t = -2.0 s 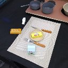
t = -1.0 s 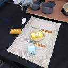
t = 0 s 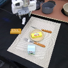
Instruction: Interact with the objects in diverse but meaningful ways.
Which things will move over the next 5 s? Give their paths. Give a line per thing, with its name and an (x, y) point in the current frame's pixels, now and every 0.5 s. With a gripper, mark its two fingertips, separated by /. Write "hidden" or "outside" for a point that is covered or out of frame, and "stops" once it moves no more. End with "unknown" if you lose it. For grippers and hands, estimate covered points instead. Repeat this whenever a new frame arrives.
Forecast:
white toy fish: (24, 21) (24, 21) (24, 21) (23, 21) (23, 21) (25, 20) (28, 17) (32, 19) (36, 21) (41, 22) (42, 24)
gripper: (21, 17)/(29, 15) (20, 19)/(28, 18) (19, 22)/(27, 20) (19, 22)/(27, 21) (22, 22)/(25, 21) (24, 21)/(26, 21) (27, 17)/(29, 17) (31, 19)/(33, 19) (36, 21)/(38, 21) (41, 23)/(43, 22) (40, 23)/(44, 23)

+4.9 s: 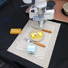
gripper: (40, 23)/(44, 23) (37, 20)/(46, 20) (36, 21)/(45, 20) (36, 23)/(43, 20) (37, 23)/(42, 18) (35, 23)/(40, 17) (34, 26)/(36, 19) (33, 30)/(34, 23) (33, 32)/(35, 25) (34, 34)/(35, 27) (35, 36)/(36, 28)

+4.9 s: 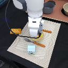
yellow butter block: (37, 35) (37, 35) (37, 35) (37, 35) hidden hidden (39, 30) (35, 29) (31, 28) (25, 28) (18, 30)
gripper: (35, 35)/(36, 28) (34, 37)/(35, 29) (35, 38)/(36, 30) (36, 38)/(37, 31) (36, 37)/(36, 33) (38, 36)/(38, 33) (39, 32)/(39, 28) (33, 32)/(34, 28) (29, 29)/(30, 25) (22, 27)/(24, 24) (15, 29)/(18, 25)

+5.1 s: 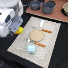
yellow butter block: (17, 30) (11, 33) (7, 36) (7, 38) (8, 41) (7, 41) stops
gripper: (14, 30)/(16, 26) (8, 32)/(11, 28) (2, 36)/(5, 32) (4, 39)/(7, 35) (5, 41)/(8, 38) (3, 44)/(9, 37) (10, 39)/(15, 31) (20, 33)/(22, 25) (18, 31)/(20, 23) (16, 30)/(18, 23) (16, 31)/(18, 24)

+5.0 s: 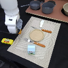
toy bread loaf: (16, 31) (16, 31) (16, 31) (16, 31) (22, 26) (28, 23) (33, 28) (36, 33) (37, 35) (37, 35) (37, 34)
gripper: (16, 31)/(18, 24) (15, 34)/(17, 26) (15, 34)/(17, 27) (15, 33)/(16, 29) (21, 28)/(22, 24) (27, 25)/(27, 20) (32, 28)/(33, 24) (36, 34)/(36, 29) (37, 35)/(37, 31) (39, 35)/(39, 27) (41, 29)/(41, 21)

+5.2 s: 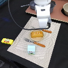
white toy fish: hidden hidden hidden (42, 24) (42, 24) (42, 24) (42, 24) (42, 24) (42, 23) (46, 21) (49, 17)
gripper: (42, 28)/(41, 20) (45, 25)/(42, 18) (47, 24)/(40, 19) (47, 23)/(39, 20) (47, 24)/(39, 21) (47, 24)/(38, 21) (46, 25)/(38, 23) (45, 26)/(38, 24) (43, 25)/(41, 24) (46, 24)/(44, 23) (51, 17)/(49, 17)

